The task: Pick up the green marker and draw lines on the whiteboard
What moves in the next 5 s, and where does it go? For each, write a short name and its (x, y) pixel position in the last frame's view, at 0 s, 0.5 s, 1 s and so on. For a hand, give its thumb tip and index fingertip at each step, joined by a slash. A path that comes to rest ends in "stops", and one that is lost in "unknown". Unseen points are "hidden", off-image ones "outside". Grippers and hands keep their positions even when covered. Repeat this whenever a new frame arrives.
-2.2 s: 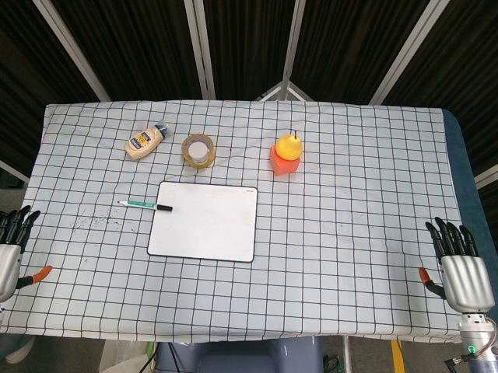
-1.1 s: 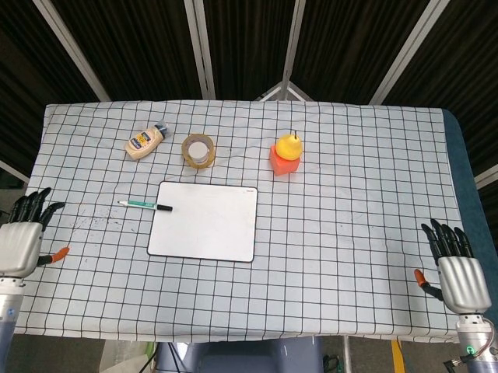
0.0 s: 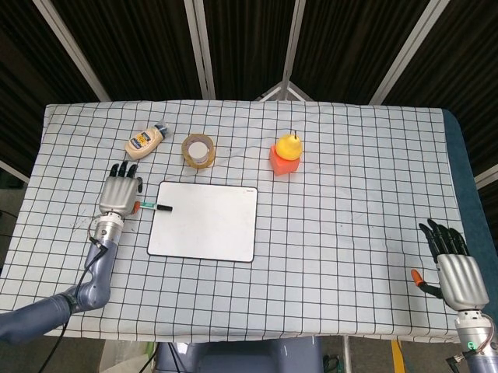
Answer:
green marker with black cap: (146, 205) (146, 205) (145, 206) (147, 206) (159, 207) (184, 213) (210, 217) (221, 219) (224, 220) (223, 220) (209, 210)
left robot hand: (138, 203)/(140, 191) (144, 209)/(147, 197) (147, 210)/(150, 200) (150, 210)/(152, 202) (162, 212)/(163, 203) (188, 218)/(188, 210) (213, 222)/(213, 214) (223, 223)/(223, 215) (226, 224)/(226, 217) (225, 224)/(225, 217) (211, 214)/(211, 206)

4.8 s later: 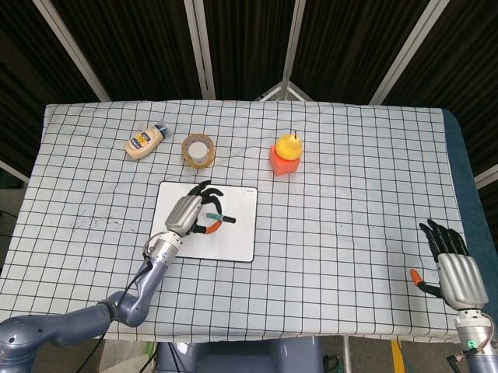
green marker with black cap: (219, 218) (195, 198) (208, 206) (225, 210) (230, 212) (230, 214) (218, 219) (205, 228) (187, 213) (157, 202) (138, 206)
left robot hand: (221, 221)/(220, 214) (197, 202)/(196, 194) (210, 209)/(209, 202) (227, 214)/(226, 206) (233, 215)/(232, 208) (231, 218)/(230, 211) (219, 223)/(219, 215) (207, 232)/(206, 225) (189, 217)/(188, 209) (156, 206)/(157, 198) (140, 213)/(143, 199)

